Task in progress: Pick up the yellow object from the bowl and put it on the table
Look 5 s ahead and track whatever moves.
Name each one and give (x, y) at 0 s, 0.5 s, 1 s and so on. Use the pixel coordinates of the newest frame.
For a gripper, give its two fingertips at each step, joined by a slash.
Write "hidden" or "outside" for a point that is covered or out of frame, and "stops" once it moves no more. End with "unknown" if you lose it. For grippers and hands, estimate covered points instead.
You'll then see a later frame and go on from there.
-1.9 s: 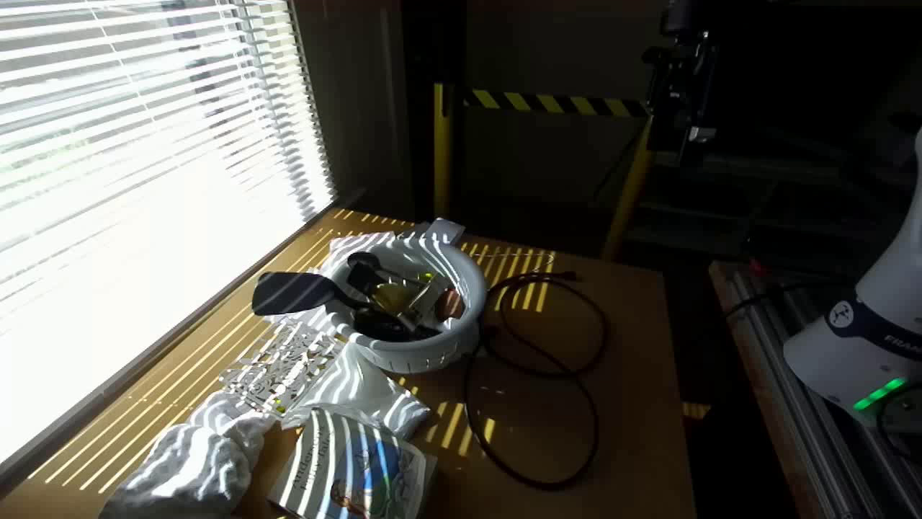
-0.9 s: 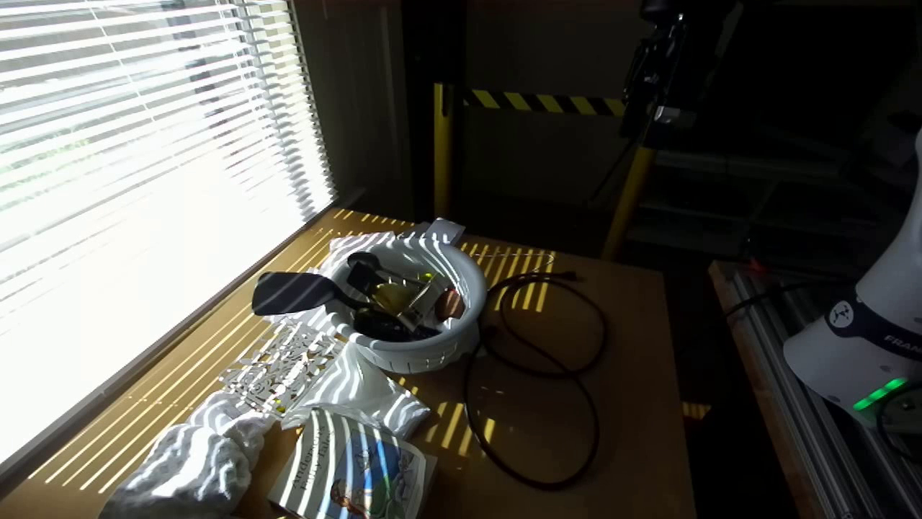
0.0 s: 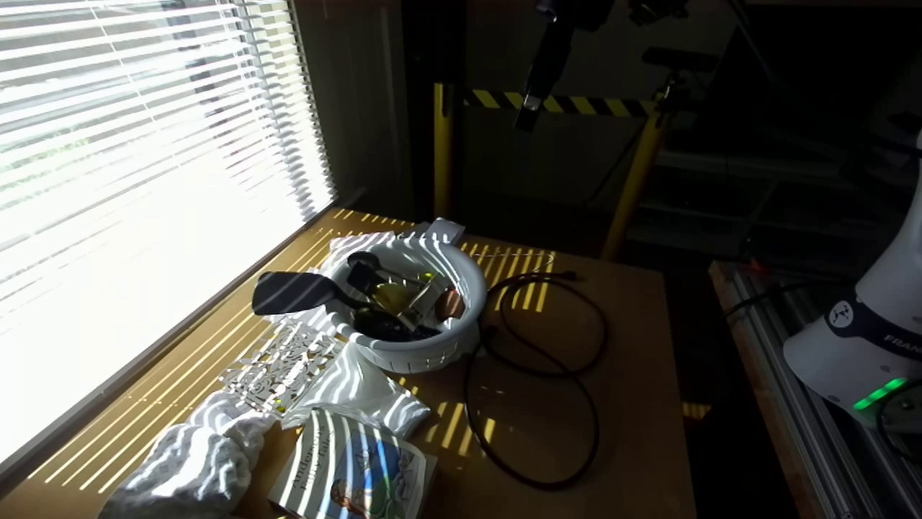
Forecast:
yellow plastic bag: (399, 293) (399, 293) (399, 293) (399, 293) (399, 293) (399, 293) (399, 293) (399, 293) (399, 293) (396, 278) (392, 258)
black two-finger gripper: (523, 130)/(530, 120) (471, 149)/(481, 137) (422, 189)/(437, 172) (386, 242)/(410, 219) (369, 258)/(397, 231) (351, 274)/(384, 244) (348, 284)/(378, 257) (358, 291)/(379, 270) (368, 297)/(380, 283) (372, 267)/(381, 258) (374, 225)/(381, 218)

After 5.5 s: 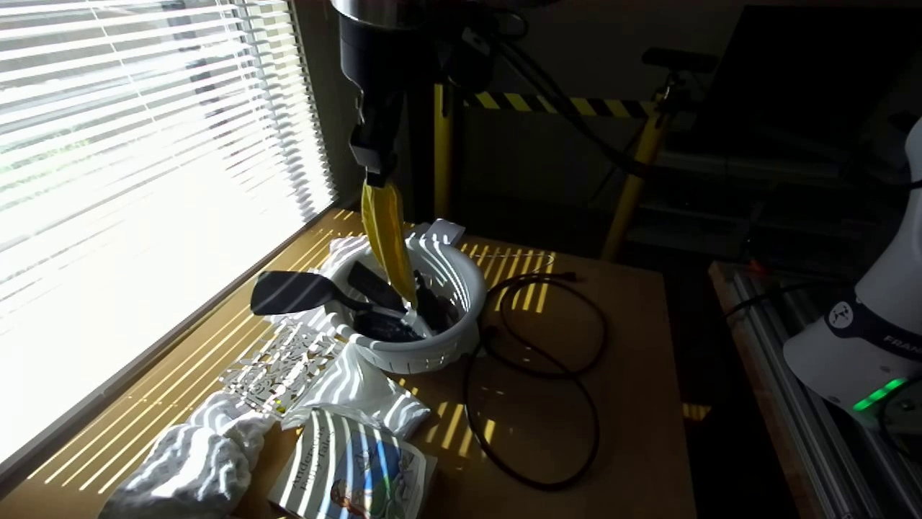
yellow plastic bag: (388, 239) (423, 277) (450, 296) (476, 314) (494, 327) (545, 357) (556, 375) (589, 409) (599, 433) (573, 436) (558, 434)
black two-finger gripper: (376, 186)/(382, 180) (425, 247)/(432, 246) (461, 251)/(468, 253) (494, 253)/(502, 257) (504, 279)/(512, 281) (547, 304)/(555, 306) (556, 329)/(565, 330) (581, 368)/(589, 365) (572, 394)/(580, 390) (524, 394)/(532, 381) (503, 386)/(511, 362)

